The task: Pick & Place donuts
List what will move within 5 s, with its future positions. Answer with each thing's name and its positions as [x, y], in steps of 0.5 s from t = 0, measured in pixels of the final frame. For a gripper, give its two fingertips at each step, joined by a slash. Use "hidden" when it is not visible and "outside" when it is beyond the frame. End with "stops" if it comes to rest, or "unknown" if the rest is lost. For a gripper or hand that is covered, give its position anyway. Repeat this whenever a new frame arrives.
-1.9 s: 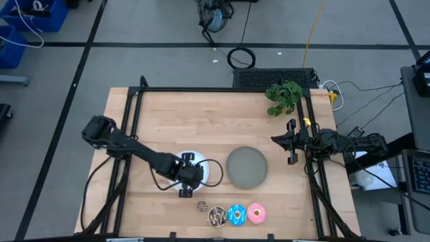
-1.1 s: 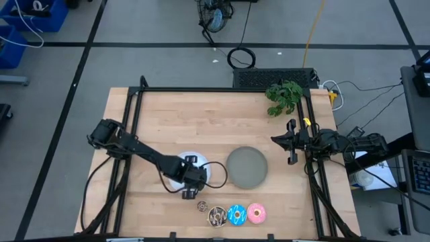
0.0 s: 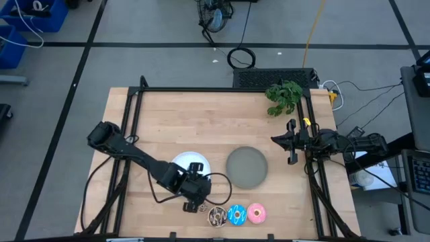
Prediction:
robot's left gripper: [206, 185]/[205, 193] [204, 191]/[204, 194] [205, 190]/[204, 191] [207, 191]/[207, 193] [212, 191]/[212, 193] [213, 193]/[213, 195] [214, 192]/[214, 193] [214, 192]/[214, 194] [215, 204]/[215, 205] [209, 208]/[209, 210] [208, 209]/[206, 216]

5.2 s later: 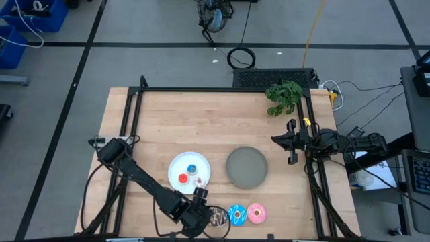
robot's left gripper: [208, 208]/[205, 218] [204, 203]/[201, 213] [206, 205]/[204, 215] [205, 202]/[203, 212] [206, 201]/[206, 203] [208, 200]/[208, 200] [198, 182]/[198, 182] [179, 169]/[179, 170] [175, 158]/[175, 158] [178, 164]/[178, 166] [178, 165]/[178, 167]

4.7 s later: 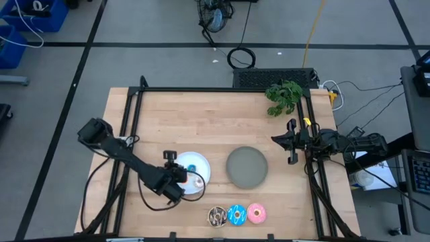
robot's left gripper: [178, 165]/[178, 166] [178, 167]/[178, 170] [177, 164]/[176, 171] [181, 166]/[181, 174] [177, 169]/[176, 176] [177, 170]/[177, 177] [175, 167]/[174, 174] [176, 168]/[176, 169] [177, 167]/[177, 168] [174, 169]/[175, 173] [173, 166]/[173, 173]

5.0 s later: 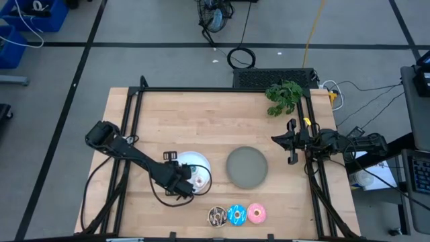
robot's left gripper: [173, 166]/[173, 173] [183, 181]/[182, 182] [185, 173]/[185, 173] [190, 159]/[190, 159] [180, 142]/[180, 142] [174, 144]/[174, 144] [174, 141]/[174, 142] [173, 137]/[173, 138] stops
robot's right gripper: [272, 138]/[272, 138] [272, 138]/[272, 138] [272, 138]/[272, 138] [272, 138]/[272, 138] [272, 138]/[272, 138] [270, 140]/[270, 140] [269, 141]/[269, 141] [266, 148]/[266, 148] [266, 148]/[266, 148] [266, 154]/[266, 154] [248, 178]/[248, 178]

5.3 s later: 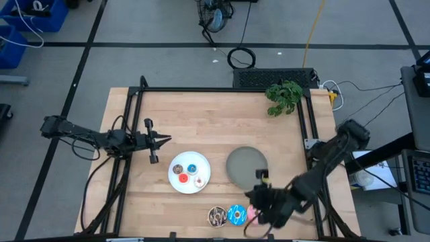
large pink donut: [256, 213] [256, 213] [256, 213] [256, 213] [256, 213] [257, 211] [256, 205] [253, 201] [255, 188] [243, 174] [241, 163]
robot's right gripper: [246, 195]/[246, 195] [253, 210]/[254, 207] [256, 211]/[257, 202] [255, 213]/[256, 204] [257, 213]/[257, 207] [256, 209]/[256, 208] [256, 199]/[256, 199] [255, 195]/[255, 195] [258, 185]/[258, 185] [245, 170]/[246, 169] [240, 155]/[240, 155]

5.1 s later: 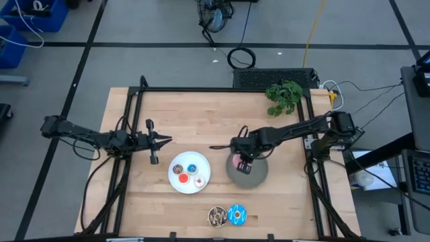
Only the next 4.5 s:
robot's right gripper: [241, 157]/[242, 156] [242, 153]/[243, 153] [242, 157]/[243, 155] [242, 156]/[245, 148] [241, 153]/[245, 144] [235, 179]/[236, 172] [232, 186]/[232, 185] [234, 187]/[234, 187] [222, 195]/[222, 195] [227, 211]/[227, 211]

